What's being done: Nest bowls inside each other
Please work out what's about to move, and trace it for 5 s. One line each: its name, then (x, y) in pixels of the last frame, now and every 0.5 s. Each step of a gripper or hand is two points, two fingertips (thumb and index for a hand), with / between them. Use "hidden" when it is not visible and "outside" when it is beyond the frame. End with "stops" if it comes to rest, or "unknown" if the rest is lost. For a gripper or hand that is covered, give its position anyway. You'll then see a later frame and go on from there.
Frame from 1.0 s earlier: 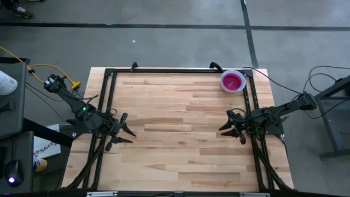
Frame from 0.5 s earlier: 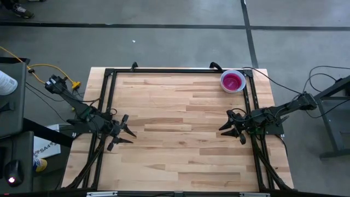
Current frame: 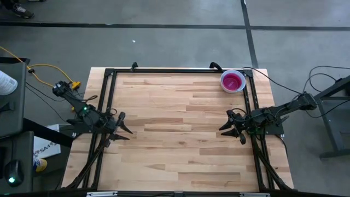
human hand: outside outside outside outside outside outside outside outside (0, 192)/(1, 180) (0, 189)/(2, 176) (0, 185)/(5, 169)
robot's left gripper: (133, 134)/(130, 140) (130, 142)/(126, 147) (130, 143)/(126, 148) (128, 147)/(123, 151) stops

